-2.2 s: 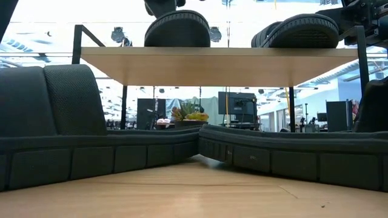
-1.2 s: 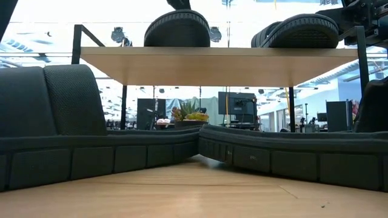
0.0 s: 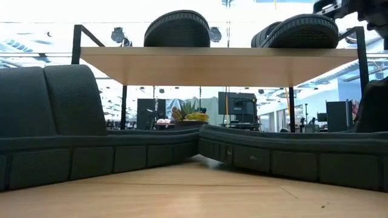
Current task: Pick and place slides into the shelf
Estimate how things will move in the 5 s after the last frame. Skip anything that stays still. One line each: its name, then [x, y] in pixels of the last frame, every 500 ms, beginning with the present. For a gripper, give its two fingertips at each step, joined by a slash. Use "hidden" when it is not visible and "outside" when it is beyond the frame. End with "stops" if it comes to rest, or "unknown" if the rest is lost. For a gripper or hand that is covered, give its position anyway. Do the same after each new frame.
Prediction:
black slide sandal: [295, 33] [295, 33] [295, 33] [295, 33] [292, 34] [289, 36] stops
robot's left gripper: outside outside [110, 18]/[110, 18] [109, 32]/[109, 32] [109, 32]/[109, 32] [109, 32]/[109, 32] [109, 33]/[109, 32] [100, 14]/[100, 14] [90, 7]/[90, 7] [87, 10]/[87, 10] [90, 13]/[90, 13]
robot's right gripper: outside outside outside outside [280, 14]/[280, 14] [271, 28]/[271, 28] [276, 10]/[276, 10] outside outside outside outside

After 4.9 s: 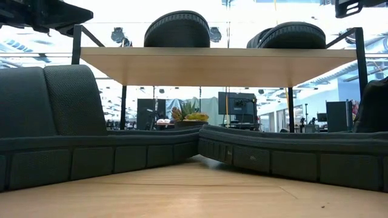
black slide sandal: [76, 132] [76, 132] [76, 132] [76, 132] [76, 132] [76, 132] [79, 130] [83, 127] [86, 114] [87, 95] [106, 93]
robot's left gripper: [90, 13]/[90, 13] [81, 5]/[78, 3] outside outside outside [8, 55]/outside [49, 68]/outside [87, 88]/[31, 125] [62, 92]/[60, 93] [72, 37]/[72, 37] [129, 90]/[129, 90]

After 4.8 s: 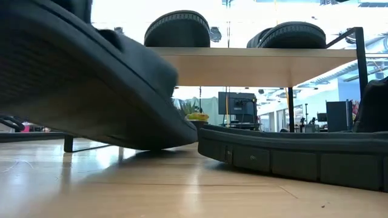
black slide sandal: [88, 83] [121, 101] [130, 109] [129, 118] [127, 130] [127, 132] [127, 133] [129, 133] [130, 133] [133, 133] [136, 133]
robot's left gripper: [116, 79]/[116, 79] [137, 90]/[137, 90] [143, 98]/[143, 98] [136, 104]/[138, 110] [133, 103]/[134, 123] [123, 76]/[114, 90] [83, 15]/[70, 8] [106, 109]/[106, 109] [108, 128]/[108, 128] [114, 142]/[114, 142] [113, 143]/[113, 143]

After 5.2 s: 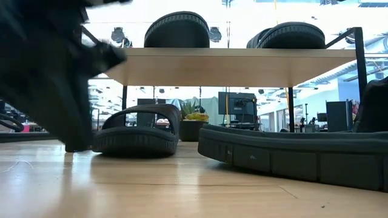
robot's left gripper: [90, 142]/[90, 142] outside outside [87, 13]/[87, 13] outside [106, 7]/[106, 7] [108, 13]/[108, 13] [108, 28]/[108, 28] [111, 40]/[111, 40] stops

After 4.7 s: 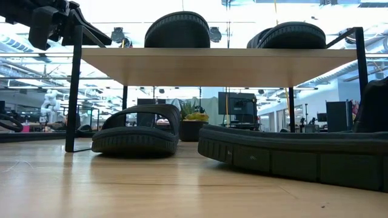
black slide sandal: [315, 147] [312, 143] [310, 145] [308, 145] [304, 145] [310, 134] [310, 134] [307, 142] [304, 144] [303, 144] [299, 143]
robot's left gripper: [111, 40]/[111, 40] [111, 42]/[110, 43] [110, 45]/[110, 45] [114, 41]/[114, 42] [118, 43]/[119, 43] [119, 45]/[119, 45] [118, 46]/[118, 46] stops

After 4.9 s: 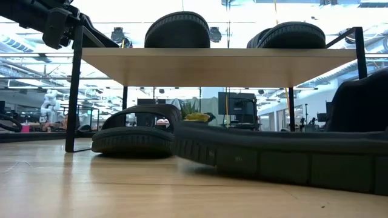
black slide sandal: [301, 144] [292, 143] [283, 142] [287, 117] [299, 105] [294, 139] [295, 132] [305, 129] [320, 134] [321, 130] [307, 132]
robot's right gripper: outside [363, 72]/[381, 121] [342, 98]/[350, 118] [357, 42]/[357, 43] [377, 53]/[378, 53] outside outside outside outside outside outside

